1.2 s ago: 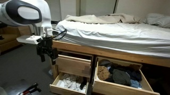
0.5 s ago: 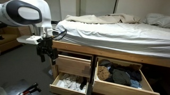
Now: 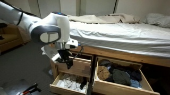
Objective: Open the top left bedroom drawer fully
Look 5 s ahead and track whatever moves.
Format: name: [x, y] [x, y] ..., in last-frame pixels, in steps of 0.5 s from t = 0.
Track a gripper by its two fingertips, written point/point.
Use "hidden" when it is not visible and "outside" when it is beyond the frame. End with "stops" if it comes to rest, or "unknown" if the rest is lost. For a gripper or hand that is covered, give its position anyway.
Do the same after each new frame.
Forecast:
gripper: [69, 68]/[62, 62] [72, 68]/[66, 61] [66, 69]/[63, 61] [70, 67]/[69, 59] [63, 52]/[63, 45] [65, 56]/[65, 49] [66, 59]/[67, 53] [69, 59]/[71, 54] [69, 59]/[71, 54] [70, 59]/[71, 54] [71, 60]/[73, 54]

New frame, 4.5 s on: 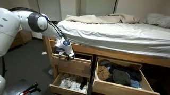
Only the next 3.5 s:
wooden drawer: [72, 64] [72, 64] [72, 64] [72, 64] [71, 65] [68, 67] [65, 70] [65, 70]
gripper: [70, 59]/[71, 54] [71, 60]/[73, 54] [71, 61]/[73, 56] [71, 62]/[73, 57] [69, 66]/[71, 61] [68, 73]/[71, 69] [63, 78]/[68, 73] [64, 75]/[70, 70]

